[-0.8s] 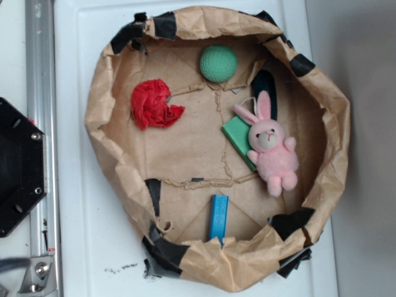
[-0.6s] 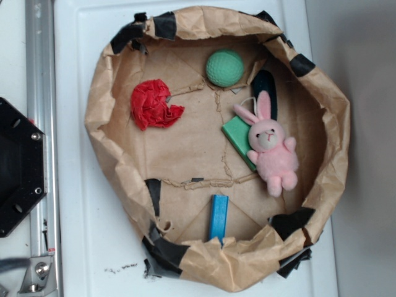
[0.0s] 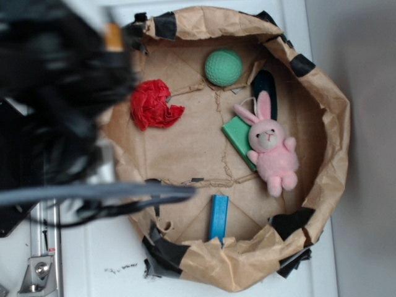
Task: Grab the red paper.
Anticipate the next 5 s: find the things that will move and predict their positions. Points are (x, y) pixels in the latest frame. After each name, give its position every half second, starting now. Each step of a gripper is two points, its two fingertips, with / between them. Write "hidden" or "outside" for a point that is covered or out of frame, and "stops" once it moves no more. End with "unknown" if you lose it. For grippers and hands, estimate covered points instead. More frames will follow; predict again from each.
crumpled red paper: (155, 105) (155, 105) (153, 100) (156, 95) (159, 92) (161, 90) (161, 90) (149, 89) (147, 93) (154, 94) (156, 92)
robot's right gripper: (96, 80)/(100, 168) (166, 82)/(162, 143) (179, 78)/(167, 129) (199, 65)/(186, 108) (197, 79)/(190, 105) (238, 92)/(234, 112) (229, 92)/(224, 129) (166, 79)/(157, 135) (166, 77)/(157, 132) (174, 48)/(169, 101) (179, 66)/(174, 105)

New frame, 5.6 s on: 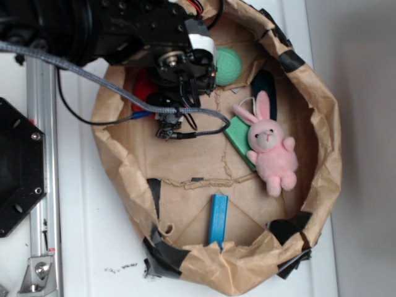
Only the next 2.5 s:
crumpled red paper: (157, 91) (151, 97) (153, 97) (155, 97) (161, 109) (168, 122)
robot's right gripper: (175, 73)/(173, 102) (157, 75)/(152, 128) (159, 80)/(157, 130) (164, 85)/(161, 134) (161, 89)/(159, 129) (181, 111)/(181, 156)

